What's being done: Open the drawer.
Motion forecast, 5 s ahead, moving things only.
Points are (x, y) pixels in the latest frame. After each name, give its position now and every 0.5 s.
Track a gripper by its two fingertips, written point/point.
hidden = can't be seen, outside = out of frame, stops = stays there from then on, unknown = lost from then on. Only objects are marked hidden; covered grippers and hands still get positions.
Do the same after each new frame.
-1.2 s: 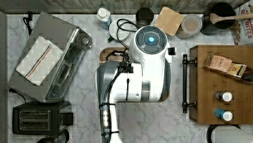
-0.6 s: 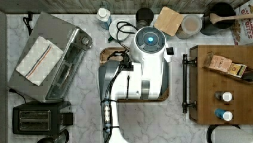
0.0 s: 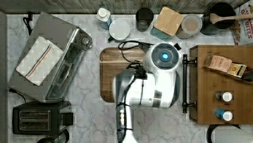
wooden drawer with black handle: (218, 84) (218, 84) (218, 84) (218, 84) (218, 84) (218, 84) (218, 84) (218, 84) (214, 84) (206, 84) (194, 84)
gripper: (160, 70)/(141, 66) (186, 78)/(167, 75) (202, 88)/(184, 83) (197, 88)/(178, 83) (197, 78)/(179, 76) (194, 78)/(177, 75) (188, 83)/(172, 81) (187, 81)/(171, 79) (182, 84)/(167, 83) (175, 82)/(160, 80) (160, 81)/(145, 77)

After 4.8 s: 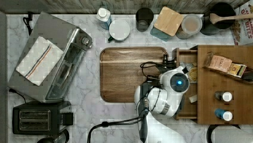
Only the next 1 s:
wooden drawer with black handle: (201, 84) (184, 84) (181, 84)
gripper: (168, 81)/(153, 78) (150, 81)/(134, 78) (147, 81)/(132, 78)

